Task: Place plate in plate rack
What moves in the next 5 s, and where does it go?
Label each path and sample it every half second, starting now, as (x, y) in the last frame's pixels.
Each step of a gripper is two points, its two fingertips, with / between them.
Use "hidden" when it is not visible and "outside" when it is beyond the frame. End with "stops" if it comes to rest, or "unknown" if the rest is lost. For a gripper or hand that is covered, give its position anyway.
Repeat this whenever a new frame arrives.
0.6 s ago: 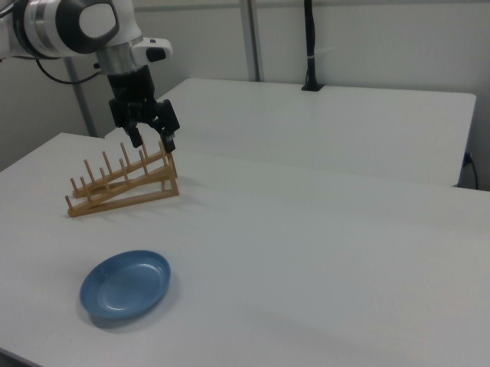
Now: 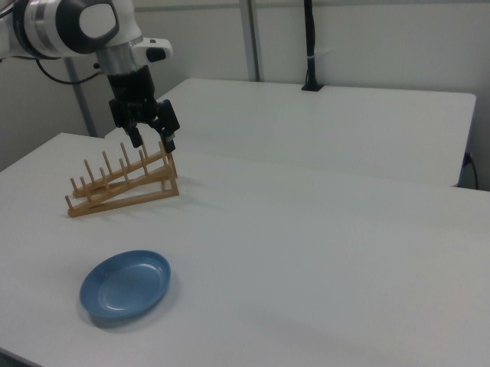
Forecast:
blue plate: (126, 285) (126, 285) (126, 285) (126, 285) (126, 285) (126, 285) (126, 289) (126, 245) (126, 186) (126, 142) (126, 131)
gripper: (171, 152)/(141, 147) (171, 152)/(141, 147) (173, 165)/(138, 164) (173, 207)/(133, 210) (184, 257)/(149, 261) (179, 284)/(163, 286) (172, 287)/(170, 287) (183, 246)/(180, 246) (179, 166)/(177, 166) (147, 122)/(146, 123) (138, 96)/(137, 96)

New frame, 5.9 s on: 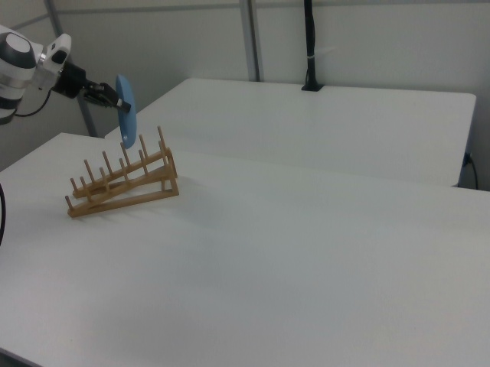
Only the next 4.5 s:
blue plate: (126, 112) (123, 119) (128, 122) (133, 124) (135, 133) (137, 143) stops
gripper: (130, 110)/(129, 110) (127, 119)/(126, 119) (129, 120)/(128, 120) (132, 123)/(132, 123) (134, 135)/(133, 136) (136, 139)/(132, 141) (132, 126)/(123, 130) (126, 116)/(111, 116) (149, 120)/(124, 120) (167, 138)/(133, 134)

